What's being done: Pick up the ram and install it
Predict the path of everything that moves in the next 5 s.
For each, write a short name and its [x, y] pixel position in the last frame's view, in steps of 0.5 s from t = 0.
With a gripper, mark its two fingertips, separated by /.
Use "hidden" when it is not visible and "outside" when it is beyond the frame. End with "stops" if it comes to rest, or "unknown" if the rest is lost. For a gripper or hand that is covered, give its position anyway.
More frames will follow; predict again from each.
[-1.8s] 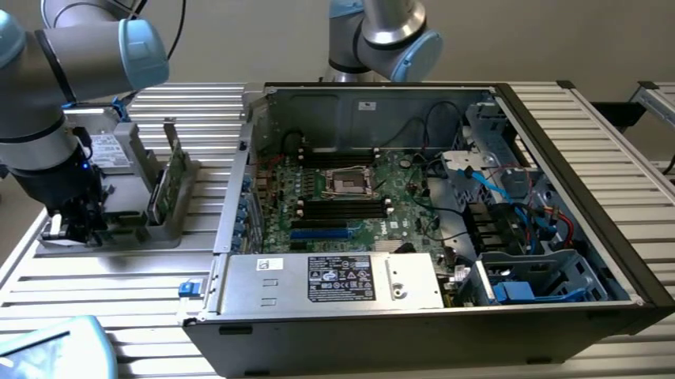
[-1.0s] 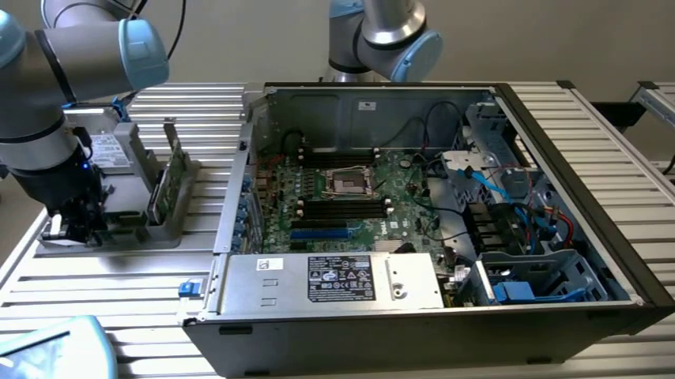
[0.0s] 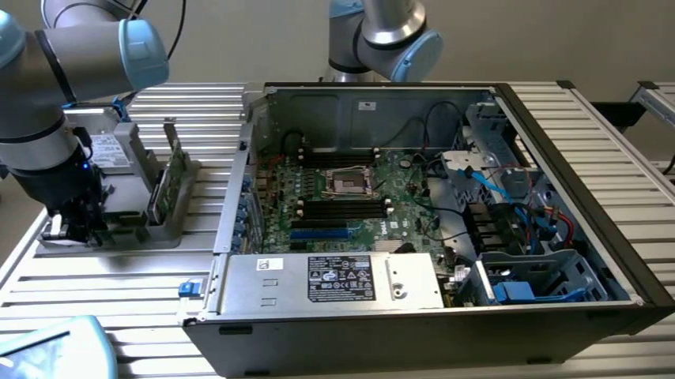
gripper: [96, 230]/[91, 244] [96, 231]/[92, 243] [94, 236]/[93, 238] [94, 236]/[93, 238] [94, 236]/[93, 238] [94, 236]/[93, 238] [93, 235]/[93, 237] [91, 233]/[91, 235] [90, 231]/[89, 233] stops

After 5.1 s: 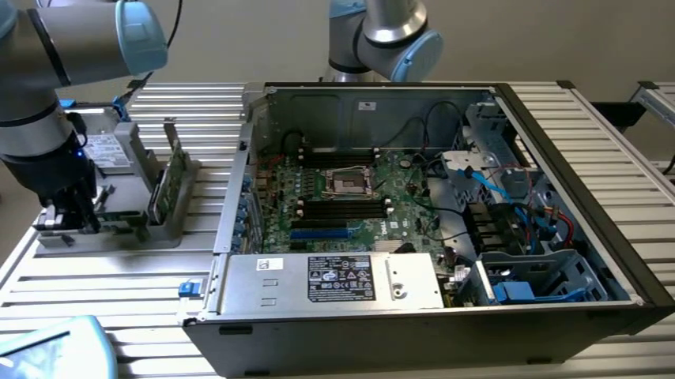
green RAM stick: [85, 226] [83, 224] [80, 219] [76, 214] [73, 208] [71, 201] [75, 193] [74, 182] [74, 172] [73, 157] [80, 148]
gripper: [88, 227]/[88, 230] [86, 225]/[85, 227] [82, 220]/[81, 222] [79, 215]/[78, 217] [77, 207]/[76, 209] [77, 200]/[77, 202] [82, 194]/[81, 196] [83, 184]/[82, 186] [83, 171]/[82, 173] [84, 158]/[83, 160] [91, 148]/[90, 150]

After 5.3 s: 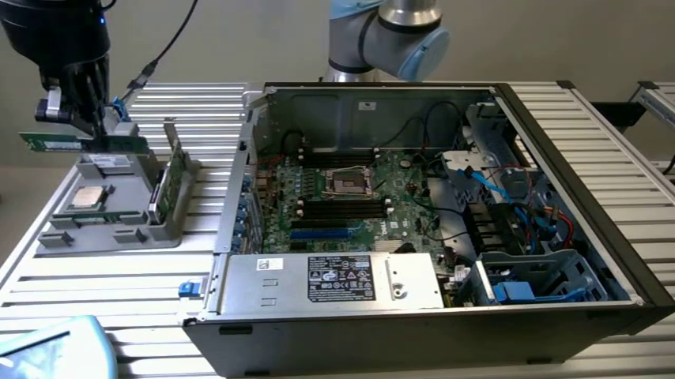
green RAM stick: [84, 143] [103, 137] [121, 131] [141, 128] [161, 127] [181, 127] [201, 126] [221, 126] [242, 126] [262, 126] [282, 127]
gripper: [99, 142]/[98, 144] [114, 133]/[113, 135] [132, 129]/[131, 131] [152, 128]/[151, 130] [171, 128]/[171, 130] [191, 127]/[191, 129] [211, 127]/[211, 129] [230, 127]/[230, 129] [250, 127]/[250, 129] [269, 127]/[269, 129] [289, 128]/[290, 130]

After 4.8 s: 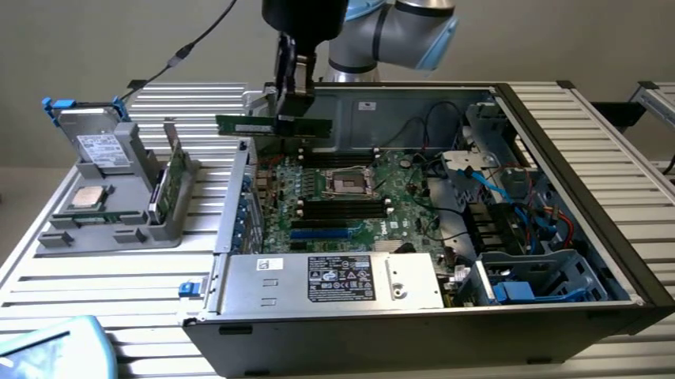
green RAM stick: [274, 126] [293, 128] [312, 129] [331, 131] [340, 134] [339, 136] [340, 138] [343, 139] [346, 140] stops
gripper: [281, 127]/[282, 129] [301, 128]/[301, 130] [321, 130]/[322, 132] [339, 133]/[340, 134] [346, 135]/[346, 137] [346, 137]/[346, 139] [346, 140]/[346, 141] [348, 139]/[349, 141] [352, 140]/[352, 142] stops

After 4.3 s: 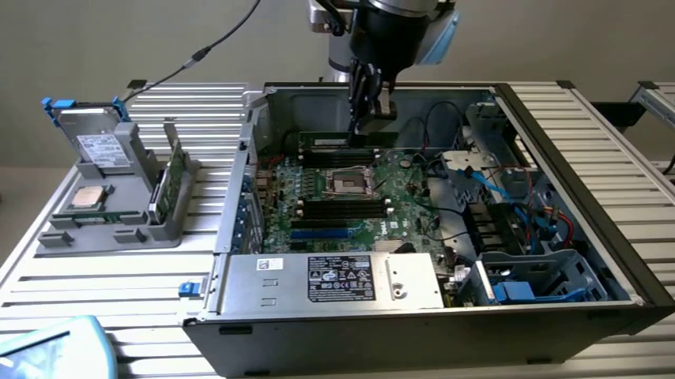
green RAM stick: [348, 140] [348, 143] [349, 145] [349, 148] [349, 150] [349, 151] [348, 153] [348, 154] [348, 156] [348, 159] [348, 163]
gripper: [354, 140]/[354, 142] [356, 142]/[356, 143] [355, 144]/[356, 146] [355, 148]/[355, 150] [354, 152]/[354, 154] [354, 155]/[354, 157] [354, 155]/[354, 157] [354, 155]/[354, 157] [354, 155]/[354, 157] [354, 158]/[354, 160] [353, 162]/[354, 164]

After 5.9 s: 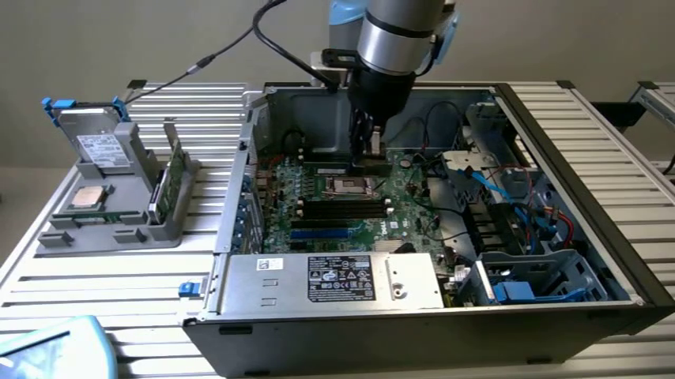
green RAM stick: [347, 169] [347, 174] [347, 178] [346, 182] [346, 187] [345, 191] [345, 194] stops
gripper: [353, 170]/[353, 172] [352, 175]/[353, 176] [352, 179]/[352, 181] [351, 183]/[352, 185] [351, 187]/[351, 189] [351, 191]/[351, 193] [350, 194]/[351, 195] stops

